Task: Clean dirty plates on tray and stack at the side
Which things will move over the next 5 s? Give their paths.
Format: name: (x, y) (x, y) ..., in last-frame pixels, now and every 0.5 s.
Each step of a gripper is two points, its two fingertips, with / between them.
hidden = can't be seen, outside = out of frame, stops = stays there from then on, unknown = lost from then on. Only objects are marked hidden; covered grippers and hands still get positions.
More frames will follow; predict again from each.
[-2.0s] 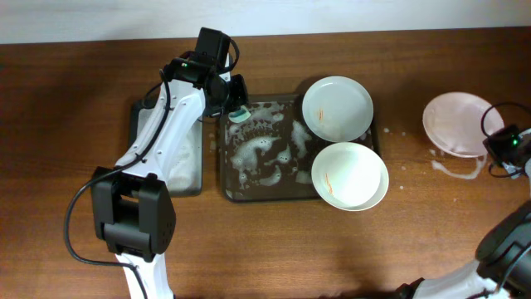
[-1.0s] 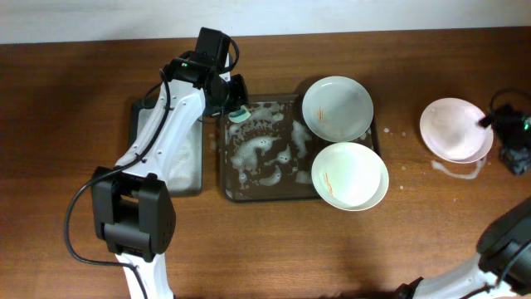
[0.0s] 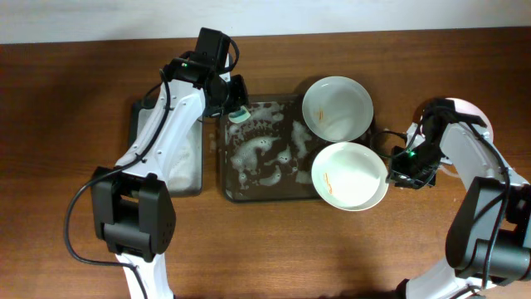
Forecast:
cream white plate: (350, 176) (341, 176) (310, 177) (280, 156) (275, 151) (271, 152) (271, 145) stops
green and yellow sponge: (240, 115) (240, 115) (239, 115) (238, 117) (237, 121) (236, 122) (246, 131) (251, 141) (256, 152) (258, 149) (262, 149)
left gripper: (244, 109)/(232, 113) (244, 109)/(232, 113) (244, 110)/(232, 114) (243, 112)/(232, 116) (242, 116)/(230, 120) (241, 117)/(230, 120) (251, 126)/(240, 129) (258, 139)/(246, 140) (262, 151)/(250, 151) (265, 149)/(252, 148) (268, 149)/(255, 148)
right gripper: (385, 175)/(388, 180) (373, 175)/(377, 180) (341, 171)/(344, 175) (308, 154)/(312, 157) (300, 149)/(304, 152) (296, 149)/(300, 153) stops

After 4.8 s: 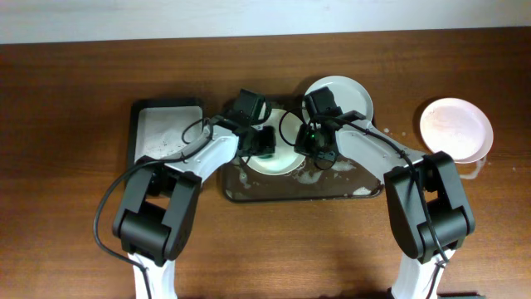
green and yellow sponge: (263, 153) (260, 144) (265, 151) (263, 146) (254, 145) (266, 156) (258, 143) (269, 149) (270, 152) (267, 150) (252, 142)
left gripper: (270, 151)/(256, 151) (266, 145)/(254, 144) (271, 149)/(259, 150) (270, 144)/(257, 144) (261, 143)/(248, 143) (272, 152)/(260, 153) (265, 142)/(252, 141) (275, 146)/(262, 147) (276, 147)/(264, 150) (273, 145)/(261, 149) (259, 138)/(246, 140)

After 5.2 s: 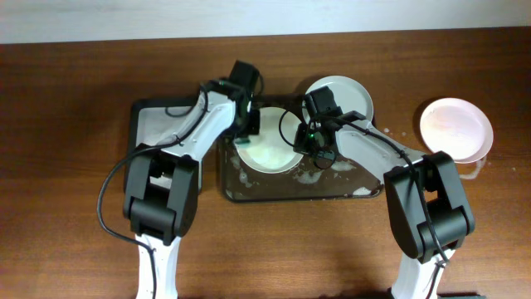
cream white plate: (270, 140) (270, 144) (335, 120) (347, 106) (339, 113) (339, 111) (374, 106) (433, 98) (471, 117) (464, 129) (457, 129)
green and yellow sponge: (243, 139) (235, 116) (242, 119) (246, 120) (250, 116) (251, 114) (251, 113) stops
left gripper: (251, 135)/(237, 136) (241, 112)/(229, 112) (249, 114)/(236, 115) (253, 115)/(241, 115) (256, 111)/(243, 112) (256, 109)/(244, 111) (257, 108)/(245, 110) stops
right gripper: (294, 147)/(298, 151) (295, 149)/(300, 153) (352, 140)/(358, 145) (354, 129)/(359, 135) (340, 135)/(348, 139) (339, 135)/(347, 138) (378, 130)/(385, 133) (442, 121)/(448, 126) (483, 135)/(488, 141) (478, 142)/(483, 148) (452, 131)/(459, 141)

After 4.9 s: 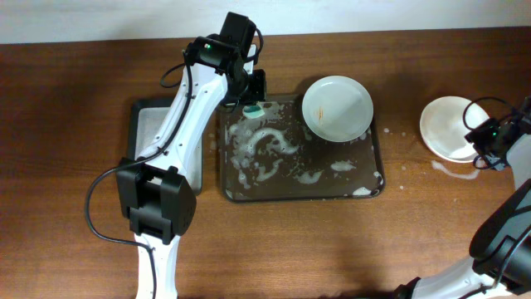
pale grey plate: (338, 109) (338, 109) (338, 109) (325, 130) (317, 141) (313, 144) (312, 142) (311, 135) (309, 128) (306, 127) (304, 130)
green and yellow sponge: (253, 110) (253, 110) (253, 110) (253, 110) (253, 110) (252, 110) (256, 113) (276, 129) (290, 138) (293, 130) (293, 134)
left gripper: (259, 105)/(246, 107) (259, 105)/(246, 107) (259, 105)/(246, 107) (259, 105)/(246, 107) (259, 105)/(246, 107) (258, 105)/(246, 107) (262, 109)/(249, 111) (283, 125)/(270, 125) (298, 136)/(285, 134) (301, 131)/(287, 128) (301, 133)/(287, 131)
right gripper: (466, 136)/(475, 147) (395, 108)/(398, 117) (365, 123)/(369, 130) (350, 133)/(355, 138) (343, 130)/(348, 136) (340, 131)/(345, 136) (339, 135)/(343, 140) (337, 135)/(341, 140) (333, 133)/(337, 138) (329, 133)/(333, 138) (327, 134)/(332, 139)

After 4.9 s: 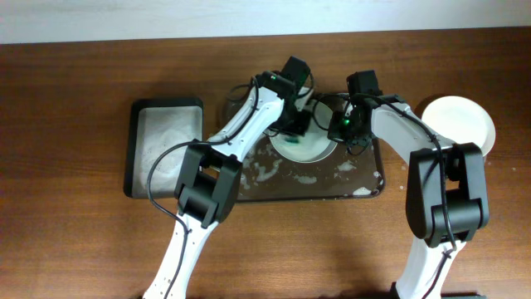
green and yellow sponge: (291, 137) (301, 124) (299, 137) (297, 150) (274, 125) (282, 141) (278, 127) (273, 134) (294, 134) (270, 137) (269, 109)
left gripper: (299, 135)/(285, 133) (308, 125)/(295, 122) (305, 134)/(294, 137) (302, 143)/(292, 152) (276, 118)/(268, 127) (290, 138)/(276, 138) (285, 124)/(272, 124) (280, 130)/(267, 131) (300, 130)/(287, 130) (276, 132)/(264, 135) (273, 101)/(263, 110)
right gripper: (328, 134)/(332, 139) (326, 133)/(330, 138) (324, 135)/(329, 140) (323, 136)/(327, 141) (322, 136)/(326, 141) (324, 137)/(328, 142) (324, 136)/(328, 141) (324, 136)/(328, 141) (324, 135)/(329, 140) (322, 137)/(326, 142) (337, 131)/(342, 135)

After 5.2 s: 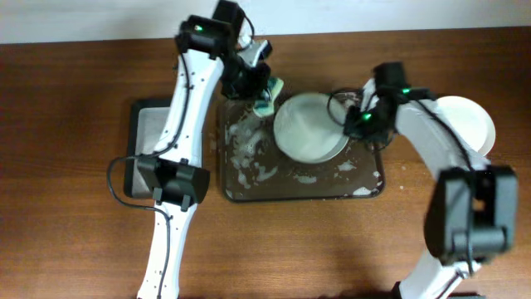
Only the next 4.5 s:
pale grey plate: (311, 128) (371, 97) (372, 103) (375, 108) (381, 105) (378, 104) (378, 104) (353, 126) (362, 115) (451, 114)
green and yellow sponge: (268, 97) (256, 90) (255, 92) (254, 93) (254, 91) stops
left gripper: (271, 88)/(262, 100) (261, 82)/(251, 96) (260, 84)/(250, 97) (260, 84)/(250, 98) (260, 83)/(250, 97) stops
right gripper: (344, 128)/(348, 133) (378, 119)/(385, 124) (377, 121)/(385, 124) (378, 121)/(387, 123) (384, 113)/(395, 115) (383, 108)/(393, 110) (383, 108)/(393, 110) (355, 133)/(363, 136) (380, 132)/(385, 137) (470, 135)/(475, 140)

